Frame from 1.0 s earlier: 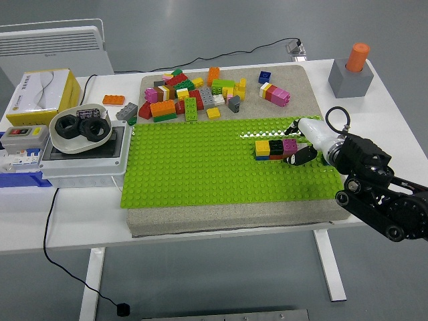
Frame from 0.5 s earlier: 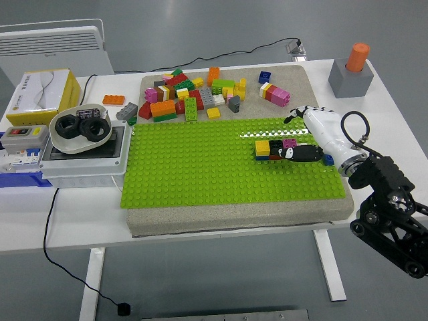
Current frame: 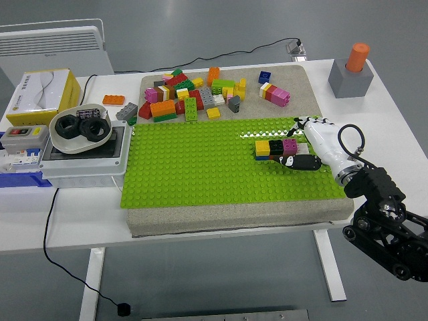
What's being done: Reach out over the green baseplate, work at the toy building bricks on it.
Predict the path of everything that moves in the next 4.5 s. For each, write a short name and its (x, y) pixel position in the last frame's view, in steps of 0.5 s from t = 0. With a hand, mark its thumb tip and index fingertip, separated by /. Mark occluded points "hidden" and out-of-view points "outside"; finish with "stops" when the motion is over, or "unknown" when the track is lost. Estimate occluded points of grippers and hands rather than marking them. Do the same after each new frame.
white and black five-fingered robot hand: (274, 159)/(288, 135) (275, 162)/(289, 140) (275, 163)/(288, 143) (274, 164)/(288, 144) (274, 157)/(286, 138) (291, 143)/(303, 125) (345, 129)/(351, 121) (384, 135)/(368, 132) (388, 133)/(370, 131) (393, 132)/(374, 130)

